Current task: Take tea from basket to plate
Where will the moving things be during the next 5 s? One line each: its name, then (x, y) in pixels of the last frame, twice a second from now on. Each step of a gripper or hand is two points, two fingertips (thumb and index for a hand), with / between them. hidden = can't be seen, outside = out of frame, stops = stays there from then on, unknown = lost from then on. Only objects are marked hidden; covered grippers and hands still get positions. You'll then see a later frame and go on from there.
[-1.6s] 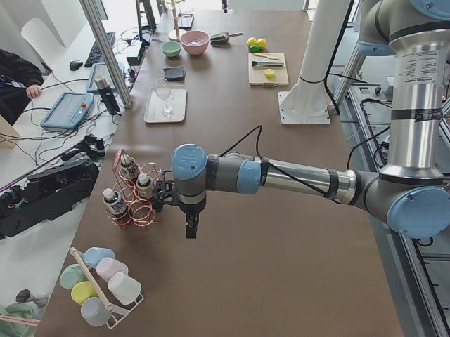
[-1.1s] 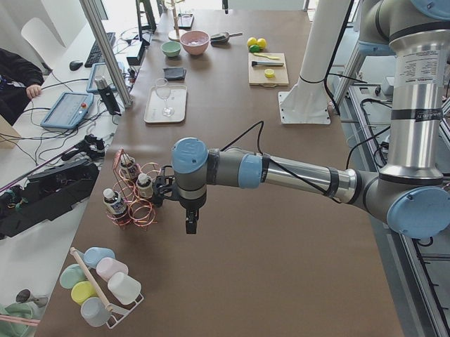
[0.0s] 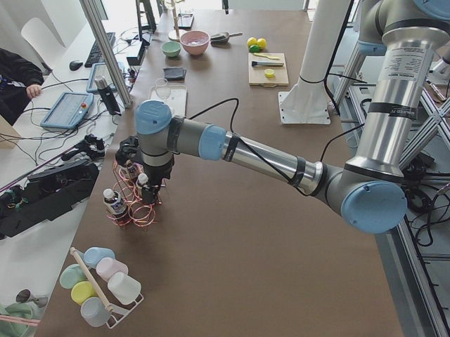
robot's left gripper: (153, 202)/(166, 180) (113, 179)/(137, 164) (102, 164)/(131, 157) (108, 161)/(135, 156) (103, 162)/(130, 160) (95, 160)/(122, 159) (98, 161)/(124, 161) (105, 162)/(130, 160) (108, 161)/(132, 160) (111, 163)/(129, 162) (113, 164)/(126, 163)

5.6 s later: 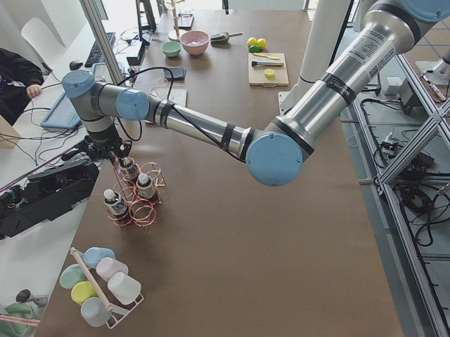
copper wire basket: (136, 194) (147, 180) (158, 167) (169, 154) (171, 149) (173, 143) (176, 135) (178, 127) (186, 119) (196, 111) (206, 103)
tea bottle with white cap: (129, 171) (137, 159) (144, 148) (151, 137) (153, 132) (154, 125) (156, 118) (157, 111) (168, 103) (180, 95) (194, 87)
tea bottle with white cap: (147, 190) (157, 176) (167, 162) (177, 149) (179, 145) (181, 139) (183, 130) (185, 122) (194, 113) (205, 104) (216, 95)
tea bottle with white cap: (117, 207) (130, 195) (144, 184) (156, 172) (158, 167) (161, 160) (164, 152) (167, 144) (176, 133) (188, 122) (200, 112)
robot's left gripper: (116, 165)/(122, 164) (115, 157)/(121, 157) (118, 137)/(126, 136) (140, 120)/(148, 119) (151, 116)/(158, 114) (152, 103)/(159, 101) (153, 99)/(159, 98) (154, 85)/(161, 83) (167, 81)/(174, 79) (194, 73)/(199, 72) (207, 61)/(212, 60)

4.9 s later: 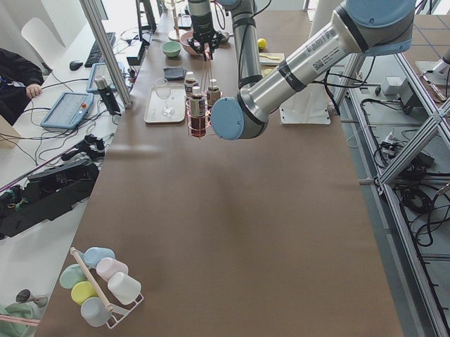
copper wire basket: (204, 104) (222, 94) (227, 91) (224, 90) (221, 90) (231, 89) (241, 88) (250, 88) (238, 90) (234, 90) (239, 90)
tea bottle with white cap: (191, 88) (209, 85) (214, 82) (212, 79) (211, 76) (221, 77) (231, 79) (240, 80) (227, 79) (224, 79) (230, 81)
tea bottle with white cap: (214, 96) (232, 88) (236, 86) (235, 86) (233, 86) (242, 85) (251, 83) (259, 82) (248, 86) (244, 88) (249, 88)
tea bottle with white cap: (198, 112) (219, 107) (225, 103) (222, 101) (219, 98) (229, 98) (239, 98) (247, 98) (236, 100) stops
human hand: (28, 93)/(32, 98) (9, 78)/(8, 84) (2, 73)/(1, 78) (2, 73)/(1, 78) (1, 74)/(1, 78) (8, 79)/(6, 84) (14, 84)/(11, 91) (20, 88)/(16, 97) (21, 87)/(18, 95) stops
robot's left gripper: (205, 62)/(210, 61) (215, 64)/(220, 62) (222, 60)/(227, 58) (230, 60)/(234, 58) (236, 56)/(240, 54) (241, 56)/(245, 55) (241, 56)/(245, 55) (241, 58)/(246, 57) (241, 59)/(246, 58) stops
robot's right gripper: (228, 15)/(226, 10) (228, 16)/(227, 10) (228, 15)/(227, 10) (228, 14)/(227, 8) (227, 13)/(226, 7) (226, 12)/(223, 6) (220, 14)/(221, 9) (212, 32)/(215, 27) (208, 40)/(214, 34) (208, 44)/(216, 39) (210, 47)/(219, 42)

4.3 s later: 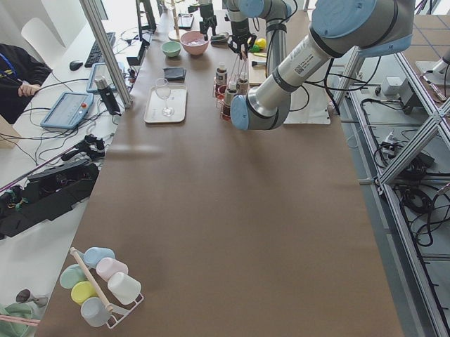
copper wire basket: (231, 91) (237, 90) (242, 90) (247, 90) stops
tea bottle with white cap: (221, 79) (227, 80) (233, 81) (239, 83) (239, 83) (239, 83) (239, 83) (235, 77) (232, 70) (215, 65) (193, 60)
tea bottle with white cap: (242, 88) (247, 88) (251, 88) (256, 88) stops
tea bottle with white cap: (230, 100) (233, 101) (237, 102) (240, 103) stops
robot's right gripper: (208, 41)/(215, 36) (209, 46)/(218, 41) (210, 48)/(220, 43) (219, 61)/(230, 56) (228, 73)/(238, 67) (231, 75)/(239, 70) (235, 77)/(241, 73) (235, 75)/(239, 72) (229, 58)/(233, 56) (217, 41)/(222, 39) (191, 42)/(196, 40)

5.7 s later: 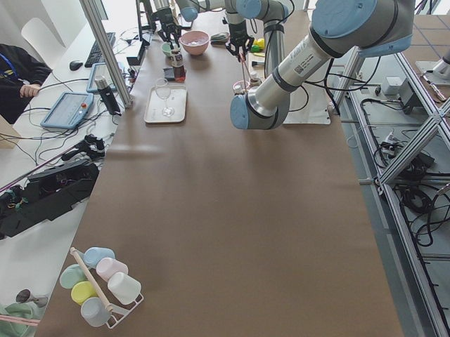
copper wire basket: (247, 89) (241, 88) (235, 86) (226, 92) (214, 104) (202, 120) (190, 141) (177, 163) (162, 180) (145, 192) (144, 194)
tea bottle with white cap: (178, 65) (175, 71) (171, 78) (170, 81) (170, 82) (170, 82) (170, 82) (170, 83) hidden hidden hidden
tea bottle with white cap: (255, 87) (250, 84) (244, 80) (235, 85) (223, 97) (211, 113) (198, 135) (186, 157) (171, 175) (155, 187) (153, 187)
tea bottle with white cap: (240, 103) (235, 101) (231, 99) (220, 105) (206, 116) (192, 133) (177, 155) (162, 177) (146, 195) (128, 208) (128, 209)
human hand: (22, 88)/(20, 96) (22, 88)/(21, 96) (22, 88)/(21, 97) (22, 88)/(21, 97) (22, 88)/(21, 97) (22, 88)/(21, 97) (22, 88)/(21, 97) (22, 88)/(21, 97) (22, 87)/(21, 96) (21, 85)/(20, 94) (14, 82)/(13, 90)
robot's left gripper: (239, 62)/(244, 61) (237, 58)/(241, 57) (231, 56)/(235, 54) (219, 53)/(224, 52) (206, 67)/(211, 66) (196, 82)/(201, 81) (183, 107)/(189, 106) (165, 127)/(172, 127) (143, 153)/(149, 152) (130, 166)/(137, 166) (117, 169)/(123, 168)
robot's right gripper: (174, 50)/(179, 49) (169, 58)/(174, 57) (170, 67)/(174, 65) (169, 68)/(173, 66) (169, 69)/(173, 67) (169, 69)/(172, 67) (166, 70)/(174, 65) (170, 64)/(178, 60) (190, 44)/(196, 39) (214, 25)/(216, 19) (227, 16)/(227, 9)

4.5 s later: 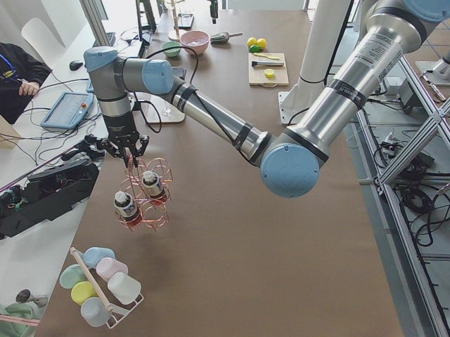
copper wire basket: (144, 193) (144, 194) (145, 194) (143, 193) (136, 190) (130, 187) stops
tea bottle with white cap: (154, 188) (153, 187) (152, 186) (150, 184) (145, 182) (141, 180) (138, 180) stops
tea bottle with white cap: (127, 209) (128, 209) (128, 209) (127, 208) (121, 204) (116, 201) stops
human hand: (21, 85)/(20, 94) (14, 82)/(13, 90) (7, 79)/(6, 86) (2, 77)/(2, 84) (3, 77)/(2, 84) (5, 79)/(4, 87) (15, 91)/(15, 99) (22, 98)/(22, 107) stops
robot's left gripper: (129, 167)/(136, 167) (116, 168)/(123, 168) (117, 165)/(124, 165) (115, 162)/(121, 162) (117, 162)/(123, 162) (115, 162)/(126, 162) (103, 159)/(130, 156) (101, 156)/(128, 153) (108, 166)/(137, 160) (126, 203)/(154, 189) (154, 248)/(169, 223)
robot's right gripper: (215, 24)/(217, 19) (227, 15)/(227, 8) (232, 6)/outside (232, 4)/outside (230, 5)/outside (230, 5)/outside (229, 4)/outside (228, 1)/outside stops

